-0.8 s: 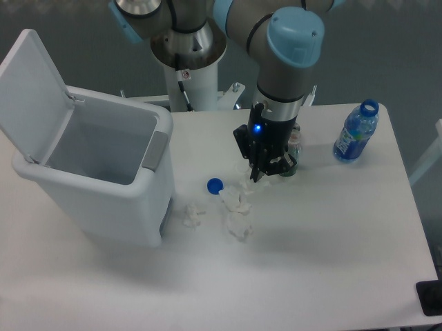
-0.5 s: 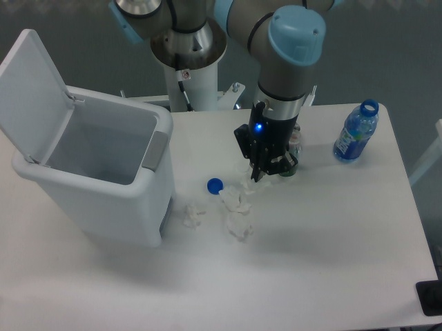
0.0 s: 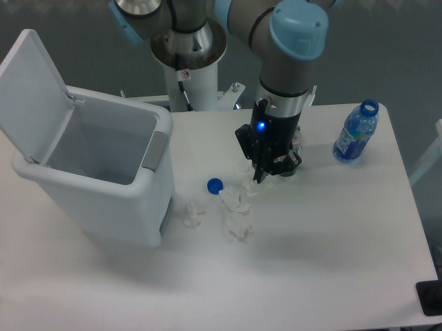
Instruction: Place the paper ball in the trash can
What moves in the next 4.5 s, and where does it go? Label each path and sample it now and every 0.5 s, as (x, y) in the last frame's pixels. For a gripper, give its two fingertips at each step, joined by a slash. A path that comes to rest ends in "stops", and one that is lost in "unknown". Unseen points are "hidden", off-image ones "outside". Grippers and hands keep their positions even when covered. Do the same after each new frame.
crumpled white paper ball: (255, 185) (253, 182) (252, 179) (229, 157) (188, 138) (128, 134) (95, 132) hidden hidden hidden
gripper: (260, 178)/(260, 178) (262, 177)/(262, 177) (259, 170)/(259, 170) (236, 139)/(236, 139) (197, 122)/(197, 122) (121, 120)/(121, 120) (95, 123)/(82, 116) (106, 126)/(73, 107) (154, 129)/(108, 107) (222, 135)/(175, 121)

